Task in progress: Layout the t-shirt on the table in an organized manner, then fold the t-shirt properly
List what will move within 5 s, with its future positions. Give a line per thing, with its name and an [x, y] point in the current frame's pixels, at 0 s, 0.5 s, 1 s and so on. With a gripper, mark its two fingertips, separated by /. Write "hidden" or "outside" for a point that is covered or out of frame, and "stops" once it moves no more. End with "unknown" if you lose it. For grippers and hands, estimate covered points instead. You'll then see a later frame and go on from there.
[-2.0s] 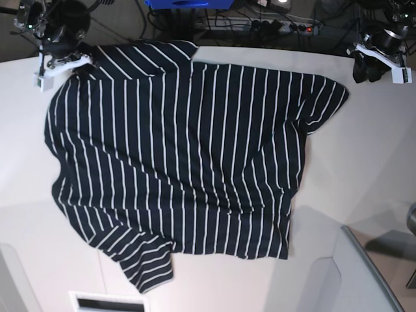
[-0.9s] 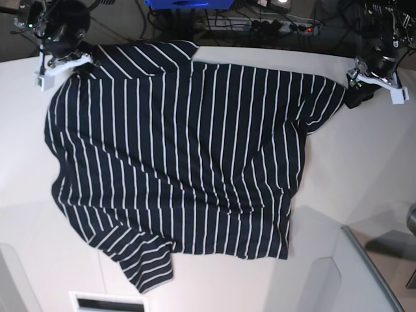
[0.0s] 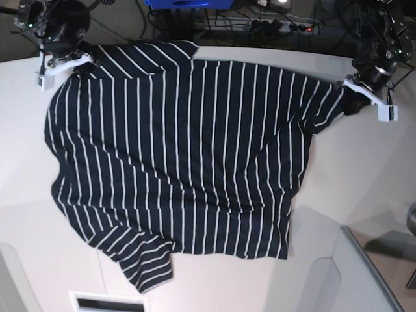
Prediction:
robot's left gripper: [345, 112]/[345, 112] [264, 106]/[264, 106] [278, 116]/[277, 115] [349, 110]/[329, 109] [365, 65]/[357, 72] [375, 73]/[365, 79] [362, 98]/[349, 102] [346, 107]/[333, 111] [347, 100]/[333, 103] [358, 92]/[345, 95] [352, 108]/[338, 111]

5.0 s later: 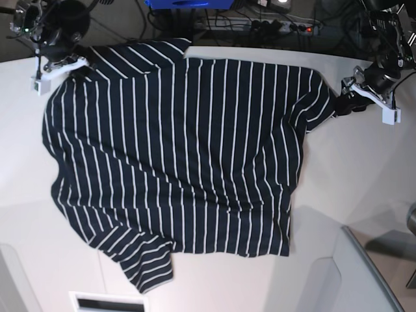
navy striped t-shirt: [179, 153] [179, 153] [179, 153] [179, 154] [179, 157] [182, 189] [179, 176] [175, 164] [169, 216] [160, 219] [160, 200]
robot's left gripper: [352, 108]/[338, 111] [337, 106]/[324, 110] [328, 107]/[323, 108] [325, 107]/[325, 107] [355, 121]/[354, 121] [377, 167]/[376, 167] [373, 132]/[371, 132] [367, 105]/[366, 105] [330, 200]/[329, 200] [357, 228]/[357, 228] [320, 139]/[320, 138]
robot's right gripper: [86, 79]/[85, 79] [86, 79]/[85, 79] [86, 79]/[85, 79] [86, 79]/[85, 79] [82, 87]/[81, 87] [71, 157]/[70, 157] [45, 123]/[44, 122] [41, 111]/[40, 110] [23, 228]/[22, 228] outside [42, 149]/[42, 148]

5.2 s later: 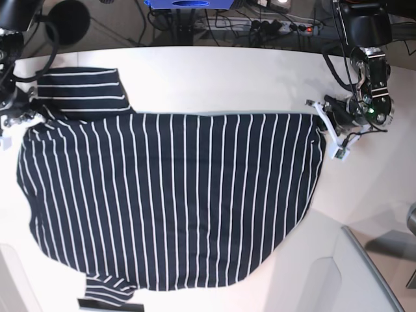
navy striped t-shirt: [162, 190] [158, 208] [154, 228] [155, 207] [155, 200] [155, 200] [159, 202] [170, 198] [178, 194] [181, 190] [181, 190]
robot's left gripper: [320, 124]/[319, 124] [339, 230]/[339, 230] [351, 199]/[351, 199] [331, 148]/[330, 148] [345, 166]/[345, 166] [230, 141]/[230, 141] [240, 133]/[240, 133] [280, 119]/[280, 119] [297, 121]/[297, 121] [299, 126]/[299, 126] [325, 126]/[325, 126]
robot's right gripper: [44, 131]/[44, 131] [31, 238]/[30, 237] [3, 203]/[3, 203] [32, 146]/[32, 146] [36, 163]/[36, 163] [36, 162]/[35, 162] [35, 161]/[35, 161] [44, 140]/[44, 140] [49, 127]/[49, 127] [42, 168]/[26, 159] [53, 152]/[52, 152]

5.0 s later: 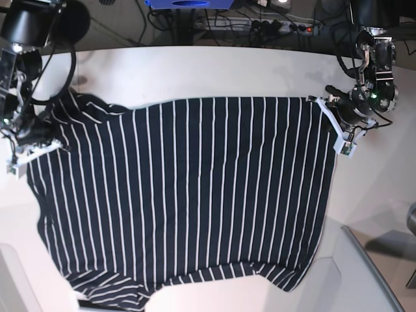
robot's left gripper: [325, 126]/[325, 126] [339, 125]/[339, 125] [349, 129]/[349, 129] [349, 129]/[348, 129] [348, 124]/[348, 123] [352, 126]/[352, 126] [352, 121]/[352, 121] [352, 121]/[351, 121] [351, 117]/[351, 117] stops
robot's right gripper: [53, 152]/[52, 152] [43, 149]/[43, 149] [61, 119]/[41, 111] [74, 104]/[54, 97] [95, 105]/[74, 100] [85, 107]/[63, 104] [75, 102]/[75, 102] [73, 145]/[72, 145] [61, 159]/[39, 157] [48, 124]/[30, 117] [53, 134]/[35, 127]

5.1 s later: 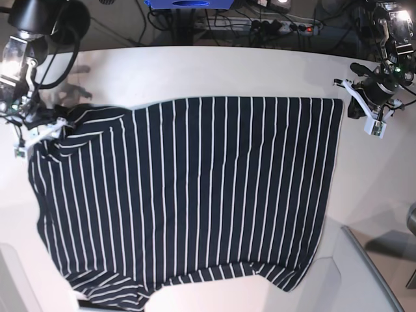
navy striped t-shirt: [183, 191] [183, 191] [182, 191] [181, 189] [181, 187] [181, 186] [182, 186] [186, 184] [189, 183] [189, 181] [188, 179]
robot's left gripper: [351, 114]/[351, 114] [352, 112]/[352, 111] [362, 113]/[362, 113] [359, 112]/[359, 112] [360, 114]/[360, 114] [342, 117]/[341, 117] [350, 110]/[350, 110] [358, 109]/[358, 109] [356, 132]/[355, 132] [374, 124]/[374, 124] [379, 114]/[378, 114]
robot's right gripper: [61, 134]/[42, 128] [63, 129]/[45, 123] [58, 125]/[57, 125] [84, 93]/[83, 93] [104, 81]/[90, 72] [54, 140]/[52, 139] [67, 131]/[67, 131] [56, 111]/[55, 111] [65, 134]/[65, 134] [58, 116]/[57, 116] [52, 121]/[48, 118]

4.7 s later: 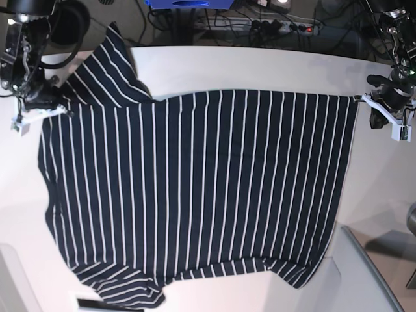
robot's left gripper: [374, 125]/[374, 125] [387, 102]/[386, 101] [392, 100]/[392, 100] [392, 100]/[392, 100] [392, 92]/[384, 92] [389, 78]/[369, 85] [371, 97]/[351, 104] [357, 104]/[337, 112] [346, 104]/[339, 107] [355, 101]/[347, 105] [362, 107]/[347, 117]
robot's right gripper: [57, 112]/[57, 111] [73, 103]/[57, 91] [79, 92]/[65, 79] [86, 101]/[71, 90] [79, 94]/[78, 94] stops

